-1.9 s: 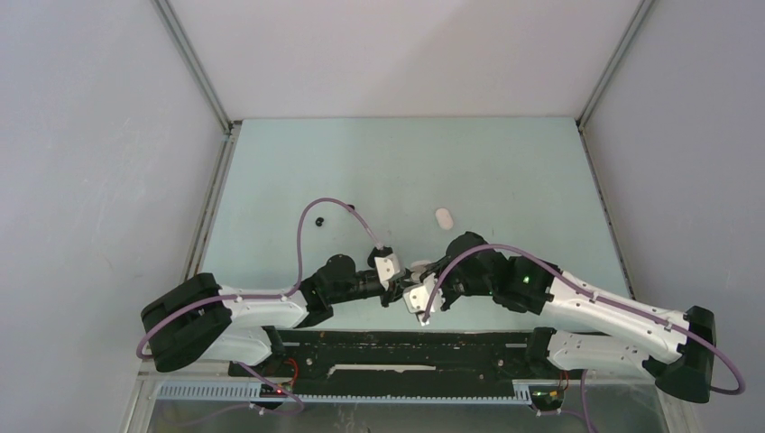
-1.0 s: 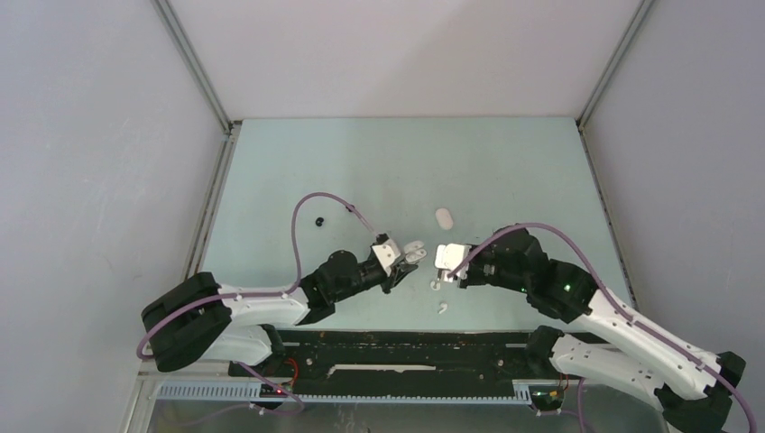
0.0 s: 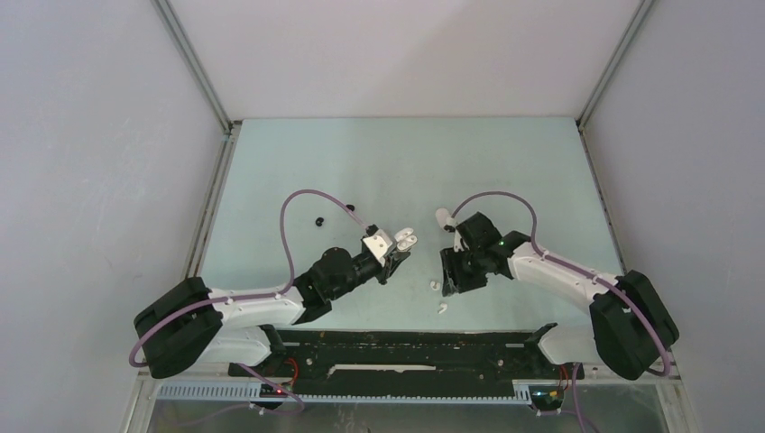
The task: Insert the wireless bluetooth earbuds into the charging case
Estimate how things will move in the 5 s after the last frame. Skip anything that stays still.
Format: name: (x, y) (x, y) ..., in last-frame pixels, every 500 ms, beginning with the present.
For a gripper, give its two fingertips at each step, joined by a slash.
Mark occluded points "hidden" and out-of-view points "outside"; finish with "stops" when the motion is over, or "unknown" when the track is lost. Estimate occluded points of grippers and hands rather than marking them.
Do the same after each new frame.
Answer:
white charging case with dark mark: (405, 239) (404, 239) (404, 238) (405, 239) (405, 240) (400, 237) (397, 237) (408, 247) (413, 254) stops
white stemmed earbud: (442, 309) (442, 309) (442, 309) (441, 309) (439, 310) (433, 311) hidden (427, 266) (419, 259) stops
robot's left gripper: (405, 246)/(409, 250) (405, 246)/(409, 250) (405, 245)/(408, 249) (405, 246)/(408, 250) (406, 248)/(409, 252) (402, 244)/(406, 248) (398, 242)/(401, 246) (410, 256)/(413, 261) (419, 264)/(421, 269) stops
robot's right gripper: (443, 293)/(457, 291) (438, 306)/(451, 304) (437, 307)/(445, 306) (437, 305)/(444, 304) (436, 306)/(442, 304) (430, 307)/(434, 305) (433, 277)/(436, 274) (429, 265)/(430, 260) (414, 260)/(415, 255) (416, 254)/(417, 249) (419, 255)/(420, 251)

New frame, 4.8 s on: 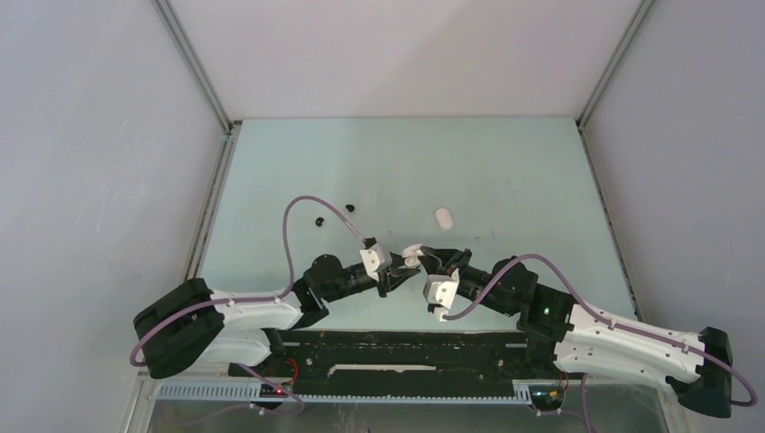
white charging case with dark mark: (412, 255) (412, 254) (412, 252) (412, 255) (415, 256) (415, 258) (416, 260) (417, 262) (418, 267) (419, 274) (458, 253)
robot's left gripper: (418, 263)/(420, 268) (417, 261)/(419, 266) (417, 261)/(419, 266) (416, 263)/(418, 268) (416, 264)/(418, 269) (417, 266)/(419, 271) (418, 269)/(420, 274) (419, 271)/(421, 276) (420, 275)/(422, 280) (423, 276)/(424, 281) (444, 273)/(446, 277)
robot's right gripper: (418, 254)/(419, 249) (420, 257)/(421, 253) (423, 254)/(424, 249) (420, 256)/(421, 252) (424, 260)/(425, 251) (431, 273)/(435, 240) (430, 269)/(436, 233) (426, 270)/(432, 235) (426, 273)/(431, 239) (432, 296)/(429, 263) (484, 251)/(504, 219)

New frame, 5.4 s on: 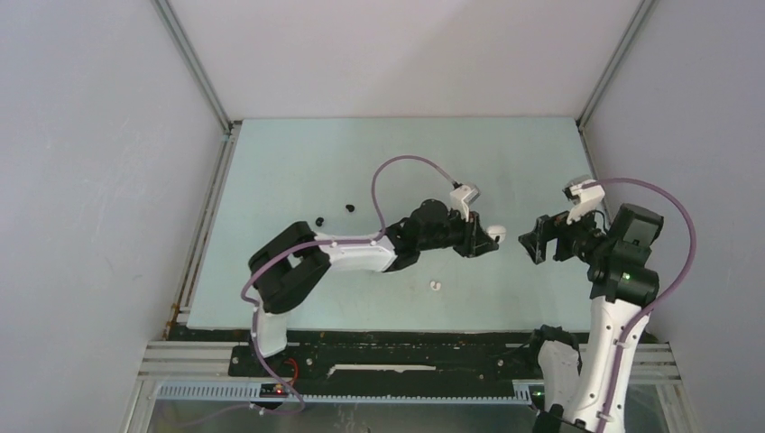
white charging case with dark mark: (495, 233) (490, 238) (485, 244) (479, 249) (479, 249) (479, 249) (479, 249) (479, 249) (479, 249) hidden hidden
robot's left gripper: (495, 244)/(498, 246) (498, 253)/(502, 253) (478, 258)/(489, 259) (433, 229)/(453, 236) (374, 243)/(396, 250) (375, 259)/(403, 269) (385, 260)/(411, 274) (351, 256)/(380, 257) (361, 263)/(390, 269) (372, 266)/(396, 274) (380, 269)/(403, 277)
robot's right gripper: (521, 236)/(552, 223) (524, 229)/(552, 224) (526, 229)/(554, 223) (527, 228)/(554, 224) (476, 241)/(491, 228) (447, 220)/(461, 210) (455, 215)/(469, 204) (431, 224)/(442, 208) (433, 222)/(440, 204) (439, 228)/(442, 216) (449, 254)/(452, 241)

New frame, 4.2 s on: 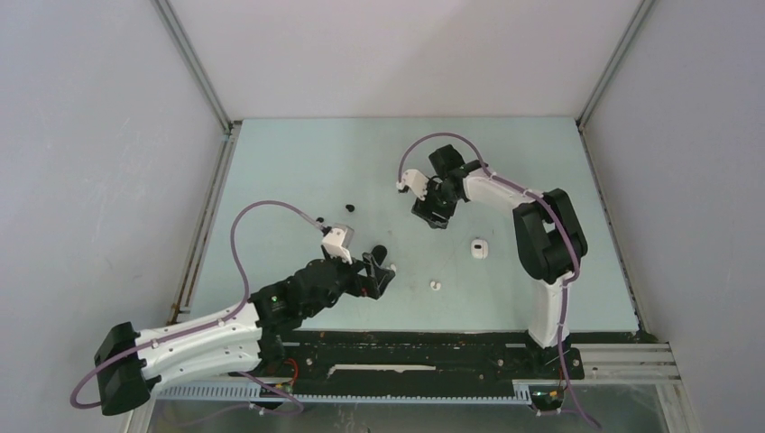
robot's left gripper: (366, 264)/(392, 271) (374, 265)/(398, 274) (394, 269)/(410, 274) (430, 270)/(438, 273) (443, 272)/(447, 272) (446, 276)/(450, 277) (445, 281)/(445, 281) (426, 304)/(426, 304) (426, 302)/(426, 302) (431, 302)/(431, 302) (433, 301)/(435, 312)
robot's right gripper: (433, 226)/(438, 208) (442, 232)/(445, 220) (444, 257)/(447, 242) (448, 276)/(450, 260) (449, 277)/(450, 261) (450, 281)/(452, 265) (451, 288)/(452, 267) (454, 294)/(453, 275) (447, 308)/(445, 293) (446, 302)/(445, 296) (452, 306)/(451, 298)

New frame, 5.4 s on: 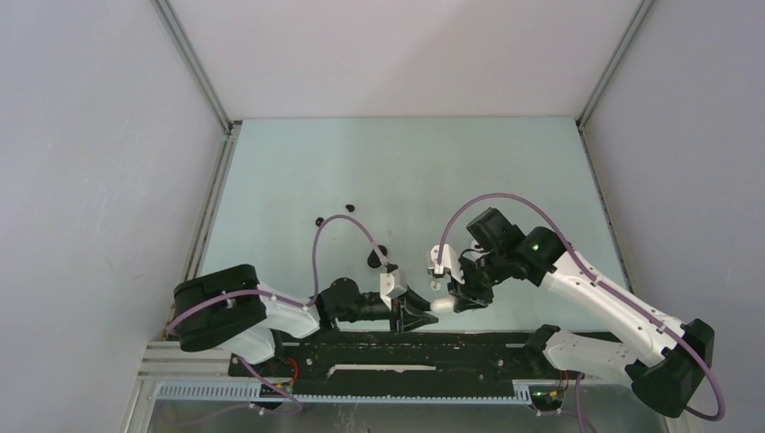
white oval charging case: (442, 305) (442, 307) (441, 307) (442, 305) (441, 305) (440, 305) (435, 296) (407, 277) (367, 256) stops
robot's left gripper: (438, 311)/(439, 318) (440, 309)/(442, 319) (443, 310)/(444, 316) (444, 307)/(445, 315) (444, 309)/(445, 312) (446, 310)/(446, 313) (444, 308)/(444, 311) (409, 277)/(411, 279) (365, 265)/(367, 266) stops
robot's right gripper: (455, 308)/(453, 299) (455, 309)/(454, 301) (454, 310)/(453, 302) (454, 309)/(453, 301) (454, 308)/(453, 300) (449, 306)/(449, 294) (449, 281)/(451, 269) (456, 273)/(457, 265) (436, 294)/(436, 292) (430, 288)/(430, 287) (432, 287)/(432, 283)

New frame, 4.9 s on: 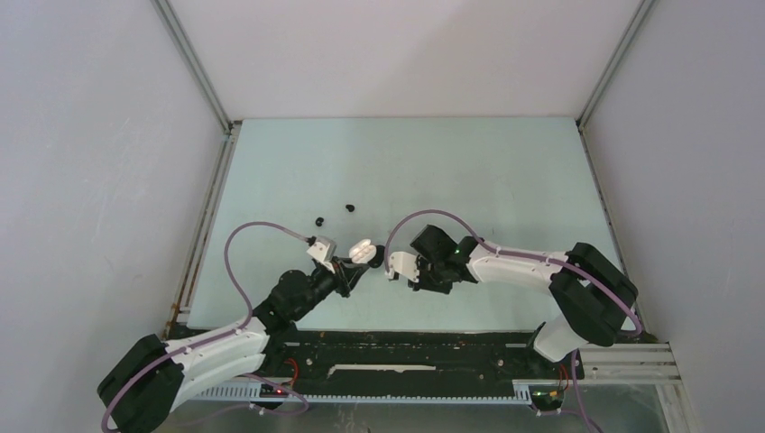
white oval charging case: (362, 251) (370, 258) (377, 264) (402, 285) (406, 296) (407, 300) (409, 302) (409, 303) (409, 303) (407, 296) (404, 288)
robot's left gripper: (364, 261)/(366, 262) (365, 264)/(367, 265) (370, 270)/(372, 272) (398, 294)/(399, 297) (403, 304)/(404, 307) (404, 306)/(405, 309) (404, 309)/(405, 312) (405, 309)/(406, 312) (405, 309)/(406, 312) (406, 309)/(406, 312) (389, 273)/(390, 275)
robot's right gripper: (432, 288)/(432, 284) (436, 276)/(436, 274) (437, 268)/(437, 268) (421, 283)/(421, 283) (409, 290)/(409, 290) (406, 296)/(406, 296) (403, 302)/(403, 302) (401, 300)/(401, 300) (400, 302)/(400, 300) (409, 296)/(407, 289) (436, 251)/(436, 249)

